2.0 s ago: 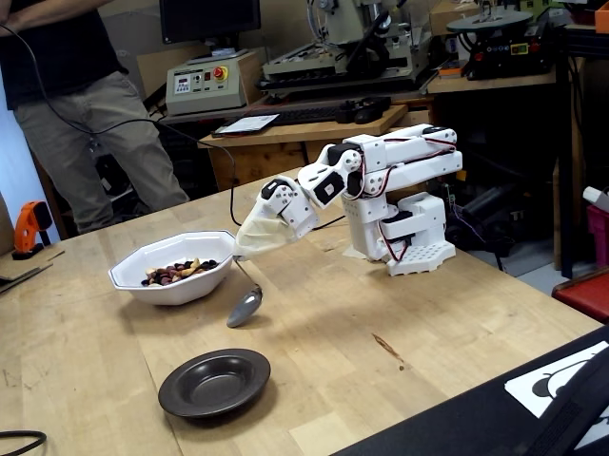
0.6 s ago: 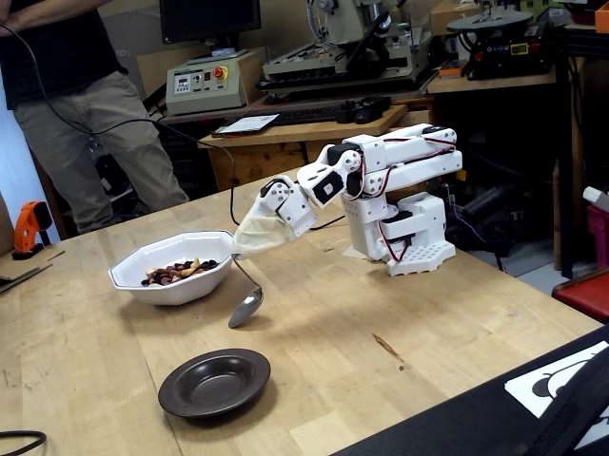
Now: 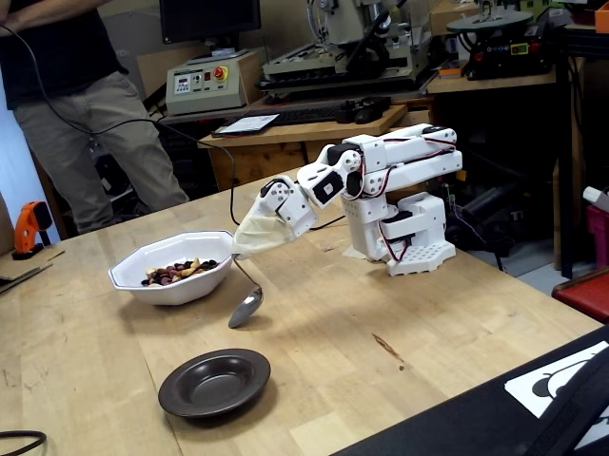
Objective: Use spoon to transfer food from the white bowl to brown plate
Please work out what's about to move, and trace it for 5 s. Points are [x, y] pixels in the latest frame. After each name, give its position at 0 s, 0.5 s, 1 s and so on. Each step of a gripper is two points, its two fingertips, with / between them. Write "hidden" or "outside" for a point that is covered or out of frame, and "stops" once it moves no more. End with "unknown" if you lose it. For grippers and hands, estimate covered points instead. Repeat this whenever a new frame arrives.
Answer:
metal spoon: [248, 297] [248, 297] [248, 297] [248, 297] [248, 297] [248, 297] [221, 260] [192, 215] [179, 193] [183, 175] [201, 207]
taped white gripper: [234, 257]/[232, 252] [234, 257]/[232, 252] [234, 257]/[232, 252] [234, 257]/[232, 252] [234, 257]/[232, 252] [234, 257]/[232, 252] [217, 218]/[215, 212] [199, 169]/[198, 162] [190, 154]/[189, 147] [192, 142]/[191, 136] [202, 177]/[200, 171]

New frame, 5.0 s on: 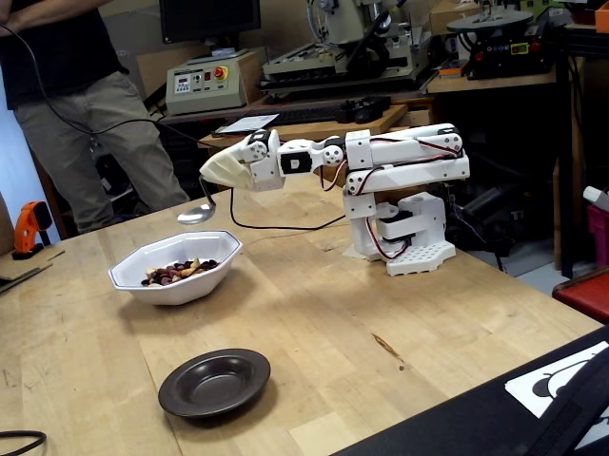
metal spoon: [201, 207] [202, 210] [193, 181] [187, 121] [170, 85] [112, 87] [125, 152] [137, 194] [150, 222] [162, 249] [170, 243]
taped white gripper: [202, 177]/[200, 171] [203, 180]/[201, 174] [198, 151]/[197, 145] [199, 88]/[200, 82] [180, 49]/[181, 43] [124, 56]/[125, 49] [138, 123]/[138, 116] [149, 165]/[149, 159] [158, 192]/[158, 185] [168, 218]/[167, 212] [173, 213]/[171, 208]

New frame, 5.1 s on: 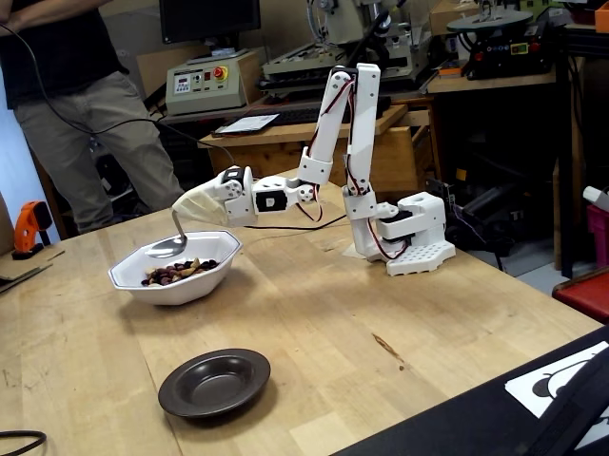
metal spoon: [171, 240] [197, 255] [196, 249] [195, 243] [198, 250] [201, 254] [197, 261] [193, 269] [187, 274] [174, 278] [174, 278]
portion of nuts and raisins: [176, 275] [176, 275] [176, 275] [176, 275] [176, 275] [176, 275] [175, 275] [173, 276] [170, 277] [165, 279] [165, 279]
taped white gripper: [174, 211]/[172, 206] [196, 232]/[194, 226] [196, 231]/[194, 226] [196, 230]/[193, 225] [203, 245]/[200, 240] [206, 250]/[203, 245] [206, 260]/[203, 255] [207, 270]/[204, 265] [199, 269]/[197, 264] [181, 264]/[179, 258] [181, 264]/[179, 258]

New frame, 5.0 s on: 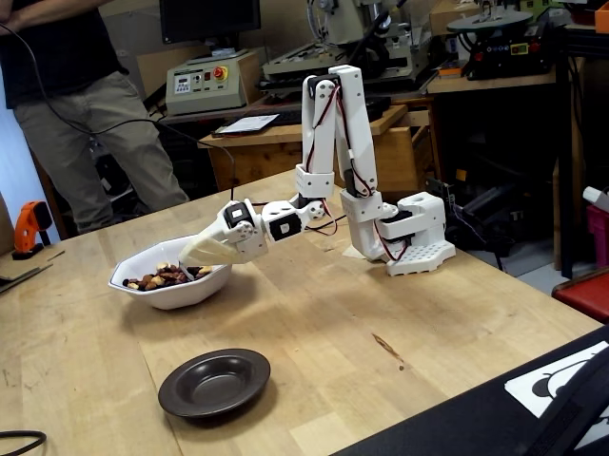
metal spoon: [174, 278] [172, 277] [160, 276] [144, 264] [143, 260] [137, 253] [133, 247] [122, 224] [119, 231] [135, 252] [187, 301]
portion of nuts and raisins: [165, 279] [164, 279] [154, 279] [139, 271] [137, 266] [131, 260] [127, 255] [116, 232] [111, 240] [128, 262] [182, 313]
taped white gripper: [181, 264]/[179, 258] [179, 262]/[177, 256] [167, 248]/[165, 242] [149, 230]/[147, 224] [147, 226]/[145, 220] [141, 219]/[139, 214] [133, 212]/[131, 206] [128, 188]/[126, 181] [129, 190]/[127, 182] [146, 206]/[144, 199] [191, 253]/[188, 246]

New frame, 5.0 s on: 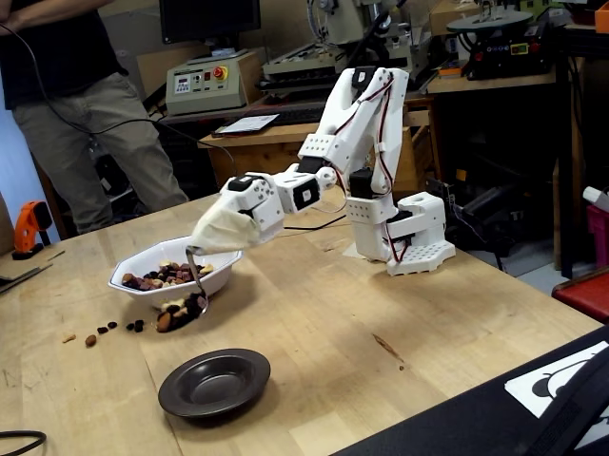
metal spoon: [187, 301] [205, 297] [211, 289] [205, 286] [208, 292] [227, 326] [240, 331] [235, 330] [221, 320] [210, 306] [184, 275]
portion of nuts and raisins: [182, 313] [199, 309] [205, 299] [199, 296] [202, 307] [220, 362] [219, 383] stops
taped white gripper: [191, 253]/[188, 246] [211, 248]/[209, 241] [220, 241]/[218, 234] [219, 240]/[217, 234] [222, 249]/[218, 242] [237, 283]/[232, 279] [255, 289]/[249, 285] [254, 289]/[248, 284] [252, 287]/[245, 282] [241, 270]/[235, 266] [208, 232]/[203, 227]

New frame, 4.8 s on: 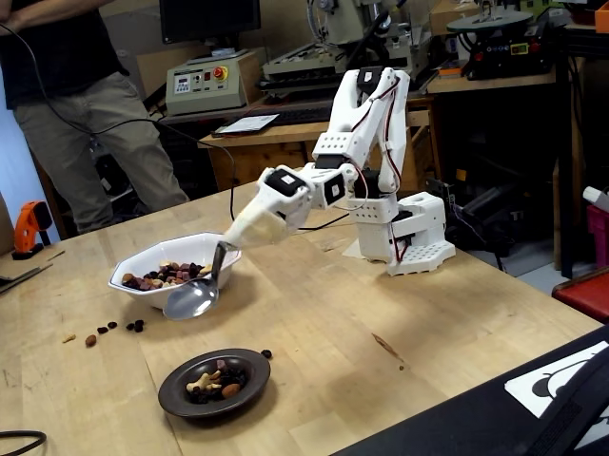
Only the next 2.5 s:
metal spoon: [198, 290] [162, 254] [127, 218] [121, 179] [141, 165] [157, 181]
taped white gripper: [226, 247]/[221, 242] [180, 210]/[176, 205] [133, 173]/[130, 167] [125, 135]/[123, 128] [143, 123]/[141, 116] [152, 139]/[150, 132]

